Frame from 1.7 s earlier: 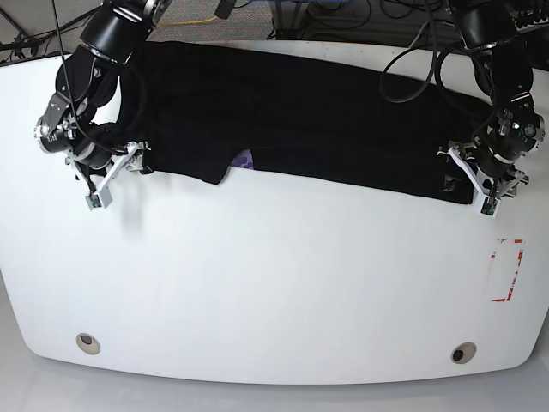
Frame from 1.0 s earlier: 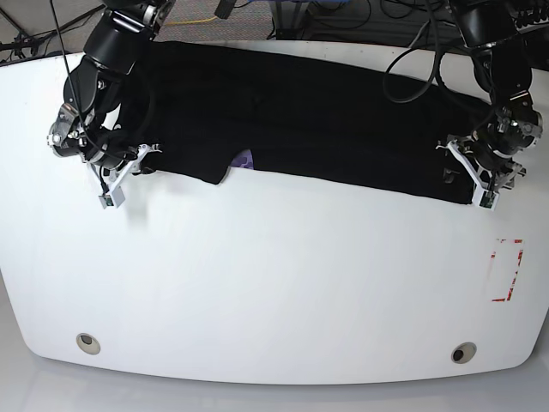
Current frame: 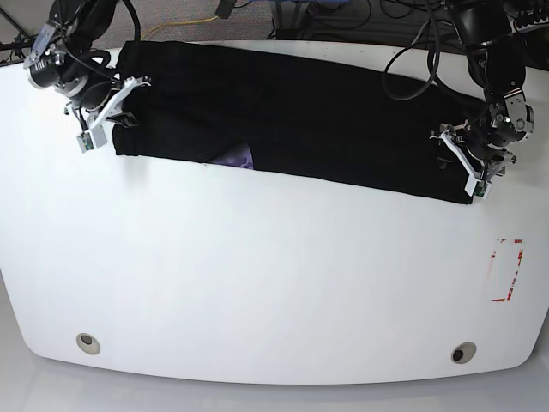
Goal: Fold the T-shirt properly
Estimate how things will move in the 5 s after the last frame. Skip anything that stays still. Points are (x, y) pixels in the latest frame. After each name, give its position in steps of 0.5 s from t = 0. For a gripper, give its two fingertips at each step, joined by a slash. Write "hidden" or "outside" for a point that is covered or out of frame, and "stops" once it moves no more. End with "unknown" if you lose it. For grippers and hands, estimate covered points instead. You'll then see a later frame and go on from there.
black T-shirt: (297, 118) (297, 118) (297, 118) (296, 118) (293, 119) (289, 119) (270, 120) (250, 120) (239, 120) stops
robot's left gripper: (469, 182)/(442, 175) (469, 182)/(442, 175) (482, 193)/(455, 192) (498, 170)/(472, 177) (476, 167)/(450, 170) (453, 160)/(451, 160) (395, 159)/(393, 158) (332, 160)/(328, 158) (294, 158)/(285, 151) (255, 167)/(235, 138) (341, 178)/(317, 160)
robot's right gripper: (140, 125)/(139, 125) (142, 83)/(139, 84) (158, 104)/(129, 113) (190, 107)/(167, 112) (187, 106)/(162, 110) (181, 106)/(161, 109) (174, 112)/(156, 115) (173, 113)/(155, 116) stops

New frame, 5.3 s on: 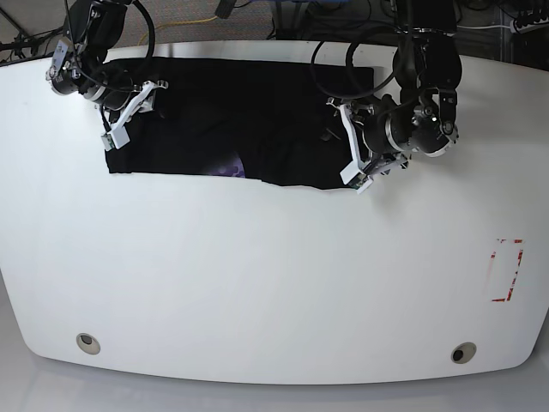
black T-shirt: (239, 120) (241, 121) (243, 121) (243, 121) (247, 121) (250, 121) (252, 121) (254, 121) (254, 120) stops
robot's left gripper: (344, 163)/(321, 146) (308, 132)/(298, 107) (297, 140)/(290, 113) (325, 145)/(313, 120) (318, 122)/(317, 119) (284, 103)/(283, 101) (268, 103)/(266, 88) (324, 147)/(318, 138) (307, 95)/(305, 84) (313, 130)/(309, 119) (386, 148)/(378, 142)
robot's right gripper: (173, 117)/(155, 120) (175, 116)/(158, 119) (177, 115)/(159, 117) (177, 114)/(159, 117) (181, 114)/(163, 116) (183, 115)/(165, 117) (186, 115)/(169, 117) (187, 117)/(170, 119) (187, 118)/(170, 119) (187, 117)/(170, 119) (187, 126)/(169, 128)

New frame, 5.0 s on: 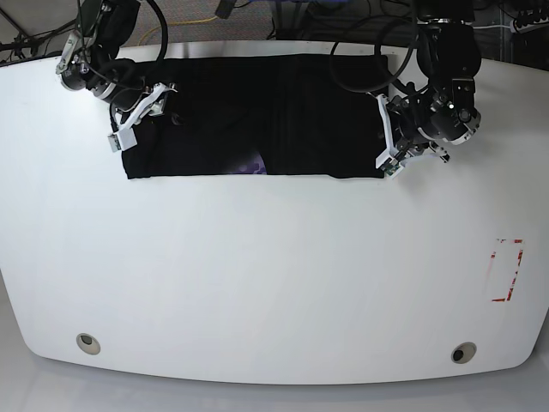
black T-shirt: (255, 117) (244, 119) (249, 119) (255, 117) (250, 130) (273, 142) (281, 137) (282, 137) (280, 130) (277, 130) (275, 130)
robot's left gripper: (386, 148)/(378, 142) (372, 141)/(368, 138) (382, 142)/(377, 139) (381, 142)/(377, 139) (365, 141)/(361, 138) (337, 141)/(333, 138) (336, 141)/(332, 138) (361, 159)/(356, 156) (431, 173)/(425, 171) (432, 162)/(427, 159) (351, 154)/(347, 150)
robot's right gripper: (187, 126)/(169, 128) (129, 144)/(107, 142) (127, 128)/(109, 122) (172, 127)/(164, 126) (167, 151)/(164, 151) (255, 166)/(253, 168) (287, 139)/(266, 157) (315, 139)/(283, 169) (287, 135)/(252, 161) (303, 119)/(276, 142) (260, 174)/(246, 185)

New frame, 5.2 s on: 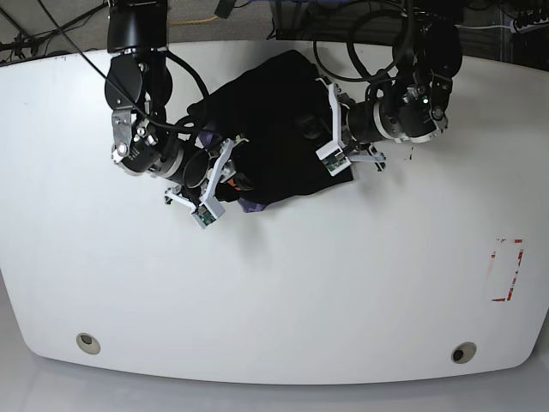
black T-shirt: (274, 130) (274, 130) (285, 151) (322, 158) (320, 157) (327, 169) (347, 171) (351, 171) (396, 167) (492, 149) (534, 130)
robot's left gripper: (314, 148)/(311, 143) (298, 138)/(295, 132) (324, 179)/(320, 175) (365, 226)/(361, 221) (350, 163)/(346, 158) (362, 186)/(358, 181) (386, 221)/(382, 217) (362, 195)/(336, 180) (378, 176)/(353, 167) (522, 146)/(499, 138) outside/(535, 157)
robot's right gripper: (253, 190)/(239, 199) (273, 206)/(260, 215) (241, 186)/(229, 197) (252, 167)/(240, 179) (263, 190)/(251, 202) (262, 163)/(251, 174) (315, 131)/(304, 144) (283, 143)/(272, 155) (262, 153)/(250, 165) (250, 145)/(237, 159) (244, 148)/(231, 161)

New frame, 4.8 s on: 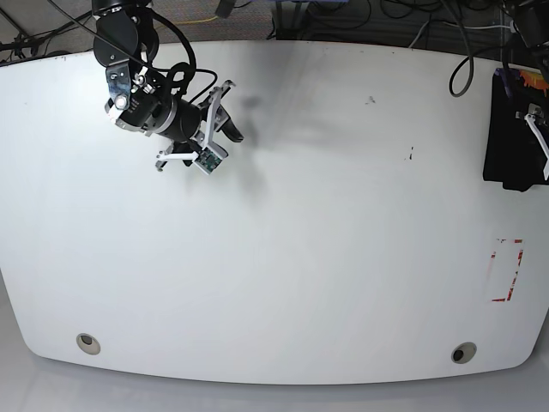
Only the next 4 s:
robot's left gripper: outside/(533, 142) (526, 193)/(499, 187) (446, 170)/(416, 166) (390, 66)/(364, 60) outside outside (388, 3)/(371, 3) (388, 1)/(371, 1) unknown
robot's right gripper: (239, 144)/(226, 156) (230, 168)/(215, 180) (166, 155)/(152, 161) (145, 74)/(132, 77) outside outside (190, 7)/(179, 6) (191, 2)/(179, 2) unknown

